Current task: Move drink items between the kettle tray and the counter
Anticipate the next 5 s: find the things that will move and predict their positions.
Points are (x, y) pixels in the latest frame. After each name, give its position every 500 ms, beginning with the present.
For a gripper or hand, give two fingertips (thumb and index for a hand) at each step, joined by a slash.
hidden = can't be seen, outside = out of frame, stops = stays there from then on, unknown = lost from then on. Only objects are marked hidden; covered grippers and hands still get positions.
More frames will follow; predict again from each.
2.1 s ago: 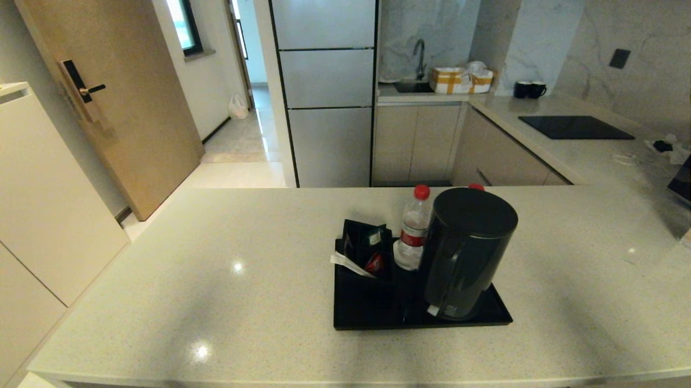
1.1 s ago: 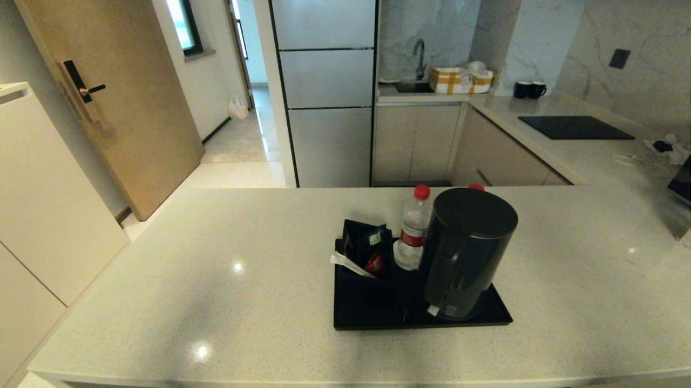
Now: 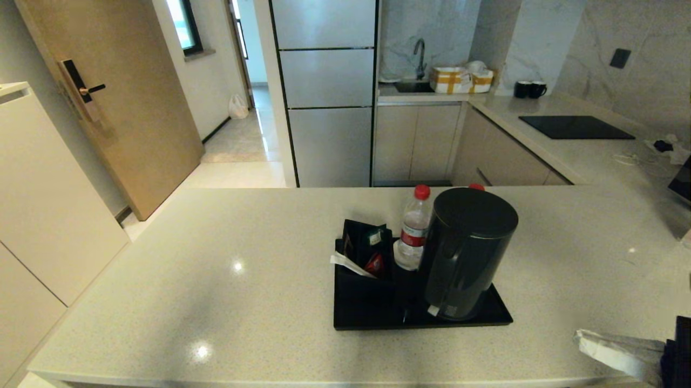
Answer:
black electric kettle: (466, 253) (466, 253) (466, 253) (466, 253) (466, 253) (466, 253) (466, 253) (467, 252) (470, 252) (494, 256) (517, 258)
robot's right gripper: (570, 337)/(571, 335) (508, 300)/(509, 298) (462, 311)/(478, 288) (444, 311)/(467, 277) (417, 321)/(442, 280) (404, 297)/(434, 264) (404, 292)/(435, 262) (417, 277)/(423, 271) (422, 276)/(428, 271) (437, 279)/(444, 273) (451, 273)/(459, 267)

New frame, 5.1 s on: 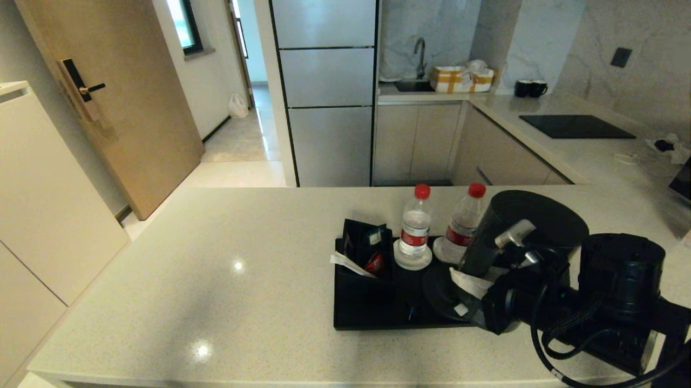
black electric kettle: (519, 258) (553, 250) (596, 251) (641, 254) (663, 257) (671, 260) stops
robot's right gripper: (453, 271)/(460, 265) (482, 244)/(491, 239) (546, 228)/(557, 227) (592, 226)/(604, 226) (612, 220)/(624, 221) (624, 227)/(636, 228) (618, 232)/(629, 233) (621, 230)/(632, 231) (623, 230)/(634, 231) (622, 229)/(648, 233) (611, 232)/(658, 239)

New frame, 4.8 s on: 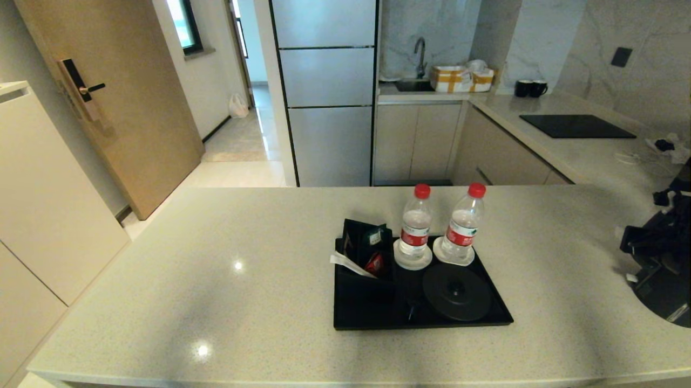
robot's right gripper: (615, 228)/(656, 235) (611, 233)/(664, 242) (617, 238)/(680, 247) (651, 234)/outside outside outside outside (618, 283)/(618, 282) (551, 241)/(552, 241) (514, 230)/(515, 230) (487, 235)/(488, 234)

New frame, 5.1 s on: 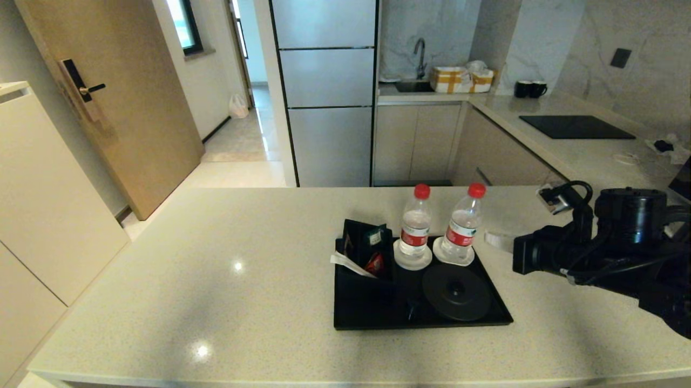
water bottle with red cap: (463, 224) (463, 224) (463, 224) (463, 224) (463, 224) (463, 224) (464, 223) (466, 220) (480, 205) (485, 196) (489, 191)
robot's right gripper: (484, 236)/(485, 236) (481, 234)/(485, 233) (474, 234)/(498, 230) (455, 234)/(487, 229) (447, 228)/(482, 224) (442, 225)/(477, 221) (448, 226)/(470, 223) (451, 224)/(469, 222) (466, 206)/(485, 205) (465, 201)/(486, 199) (466, 199)/(488, 196)

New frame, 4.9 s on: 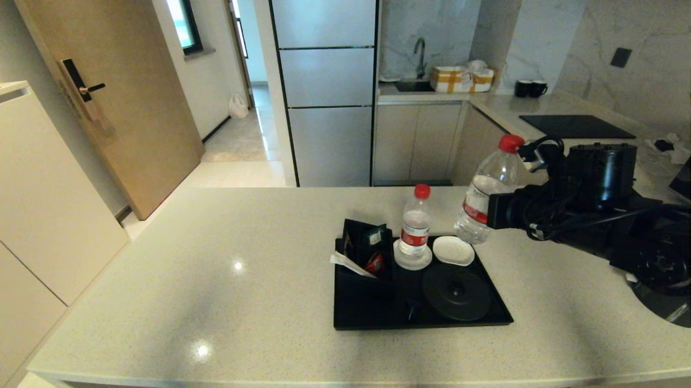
water bottle with red cap: (488, 191) (498, 189) (511, 205) (508, 217) (507, 219) stops
human hand on the left: outside outside outside outside outside outside outside outside (227, 75)/(223, 80) (204, 88)/(199, 93) (172, 106)/(165, 112)
robot's right gripper: (466, 198)/(488, 196) (479, 193)/(500, 193) (492, 206)/(513, 207) (492, 218)/(512, 219) (492, 220)/(512, 221) (486, 219)/(519, 222) (491, 225)/(531, 227) (507, 212)/(554, 216) (583, 202)/(597, 203) outside outside

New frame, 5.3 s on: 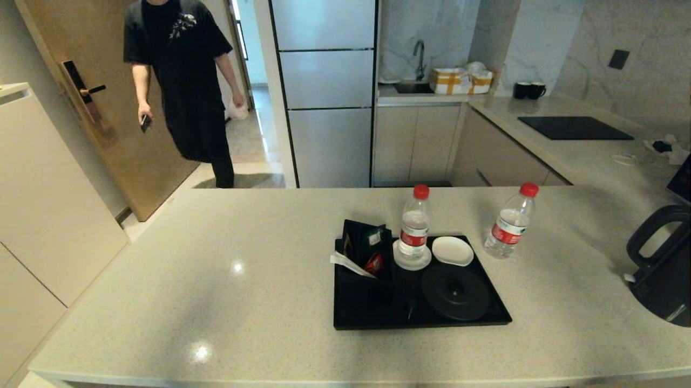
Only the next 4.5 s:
robot's right gripper: outside outside outside outside outside outside outside outside outside (635, 252)/(637, 253)

